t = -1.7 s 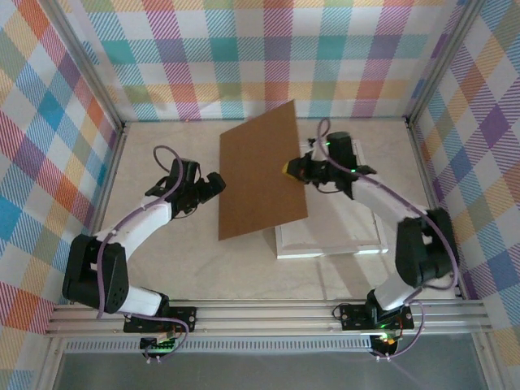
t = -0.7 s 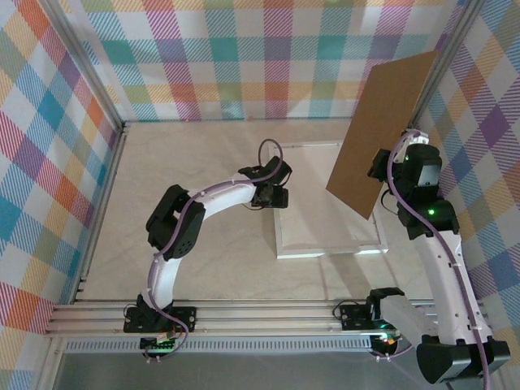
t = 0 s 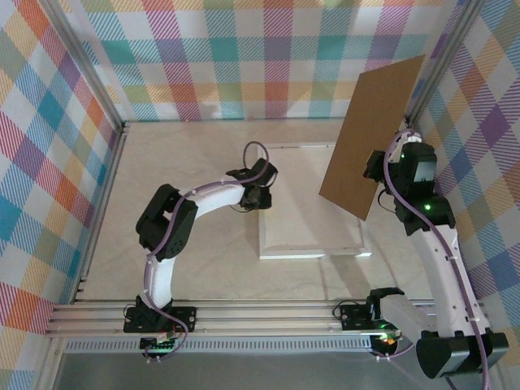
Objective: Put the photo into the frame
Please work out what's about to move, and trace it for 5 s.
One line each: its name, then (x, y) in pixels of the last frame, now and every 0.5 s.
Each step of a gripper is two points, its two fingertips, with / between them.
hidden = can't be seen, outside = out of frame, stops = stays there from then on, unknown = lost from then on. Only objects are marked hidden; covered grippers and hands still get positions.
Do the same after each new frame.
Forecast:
brown backing board: (371, 136) (336, 146) (305, 160) (280, 179) (272, 185) (273, 189) (275, 189) (277, 190) (280, 191) (277, 193) (275, 195)
white picture frame: (309, 199) (288, 201) (276, 202) (276, 202) (276, 202) (276, 202) (277, 202) (278, 202) (278, 202) (276, 203) (273, 203)
robot's left gripper: (255, 203)/(263, 202) (218, 203)/(229, 202) (187, 190)/(210, 176) (196, 201)/(215, 185) (196, 203)/(215, 187) (195, 204)/(215, 188) (196, 205)/(216, 189) (196, 206)/(216, 190) (198, 206)/(217, 190) (205, 209)/(224, 192) (216, 210)/(235, 194)
robot's right gripper: (375, 154)/(376, 154) (351, 155)/(352, 156) (321, 168)/(322, 168) (300, 181)/(301, 182) (295, 186)/(295, 186) (299, 188)/(300, 189) (302, 190)/(302, 190) (303, 188)/(303, 189) (305, 190)/(306, 191) (304, 194)/(305, 194) (303, 197)/(303, 197)

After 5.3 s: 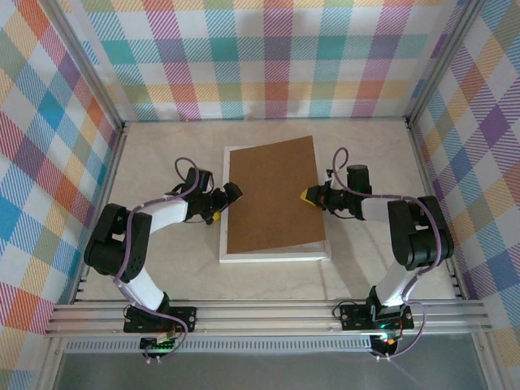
brown backing board: (274, 195) (272, 196) (273, 196) (275, 197) (278, 198) (278, 199) (278, 199) (276, 200) (282, 199) (284, 199) (273, 201)
white picture frame: (273, 203) (272, 202) (273, 201) (275, 201) (278, 202) (278, 202) (278, 202) (276, 202) (282, 201) (284, 201) (273, 203)
robot's left gripper: (223, 213)/(241, 197) (223, 213)/(241, 196) (222, 213)/(240, 196) (225, 213)/(244, 197) (227, 214)/(246, 197) (217, 207)/(235, 190) (213, 202)/(232, 186) (223, 196)/(241, 180) (233, 194)/(252, 180) (211, 190)/(230, 175) (199, 195)/(220, 180)
robot's right gripper: (301, 197)/(302, 198) (300, 198)/(300, 198) (299, 199)/(306, 204) (301, 198)/(317, 205) (306, 194)/(327, 201) (312, 180)/(335, 183) (322, 165)/(345, 169) (319, 170)/(342, 174) (308, 175)/(331, 178) (316, 179)/(341, 183) (308, 191)/(323, 196)

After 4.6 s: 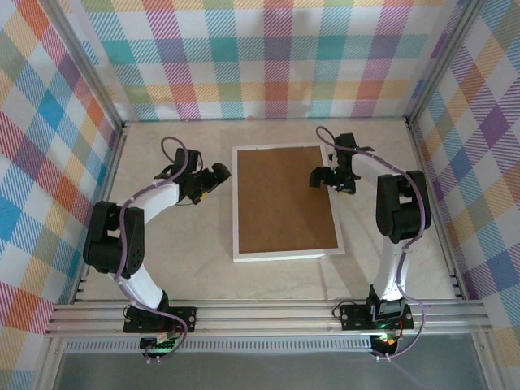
brown backing board: (284, 199) (270, 202) (259, 204) (259, 204) (260, 204) stops
white picture frame: (284, 201) (270, 203) (259, 206) (259, 206) (260, 206) stops
robot's left gripper: (206, 192)/(225, 176) (198, 196)/(219, 181) (198, 204)/(221, 194) (207, 211)/(222, 206) (208, 212)/(220, 209) stops
robot's right gripper: (314, 186)/(338, 190) (302, 193)/(318, 198) (301, 171)/(325, 176) (308, 168)/(318, 170) (306, 173)/(316, 174) (305, 174)/(315, 176) (304, 174)/(314, 176) (300, 174)/(311, 175) (298, 172)/(310, 174) (311, 164)/(326, 166) (311, 199)/(325, 201)

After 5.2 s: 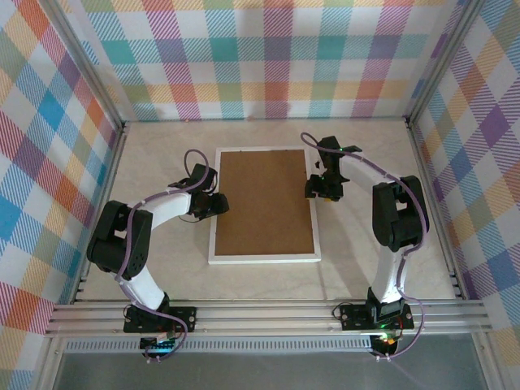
robot's left gripper: (212, 212)/(224, 208) (212, 212)/(224, 208) (211, 212)/(223, 208) (211, 213)/(223, 209) (210, 213)/(223, 209) (210, 213)/(223, 209) (211, 213)/(223, 209) (210, 213)/(222, 209) (208, 213)/(220, 209) (200, 204)/(216, 196) (184, 209)/(202, 195)
robot's right gripper: (310, 197)/(324, 199) (309, 199)/(323, 201) (301, 200)/(315, 202) (303, 199)/(318, 201) (314, 212)/(330, 213) (314, 228)/(330, 230) (312, 230)/(329, 231) (307, 232)/(323, 234) (305, 230)/(322, 232) (304, 186)/(321, 188) (300, 181)/(311, 182)

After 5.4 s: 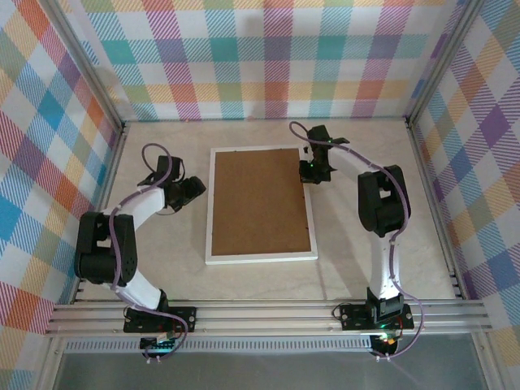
robot's left gripper: (185, 201)/(200, 190) (189, 183)/(202, 177) (195, 172)/(208, 167) (200, 173)/(213, 167) (202, 173)/(215, 167) (204, 172)/(217, 168) (206, 171)/(219, 169) (207, 171)/(220, 169) (210, 172)/(225, 168) (189, 184)/(206, 177) (191, 205)/(207, 197)

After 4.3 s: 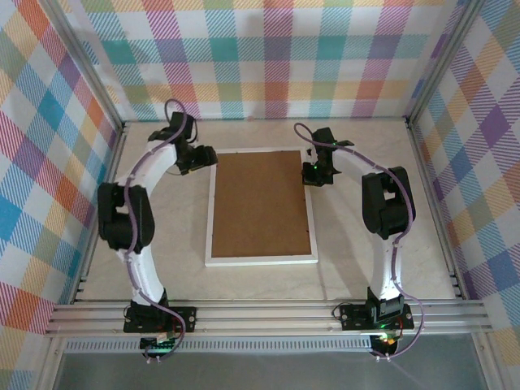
robot's left gripper: (195, 169)/(212, 163) (189, 205)/(206, 198) (193, 207)/(210, 199) (198, 204)/(214, 197) (199, 205)/(215, 197) (195, 201)/(212, 194) (197, 202)/(214, 195) (198, 202)/(215, 196) (198, 204)/(215, 197) (206, 204)/(223, 197) (210, 203)/(227, 196)

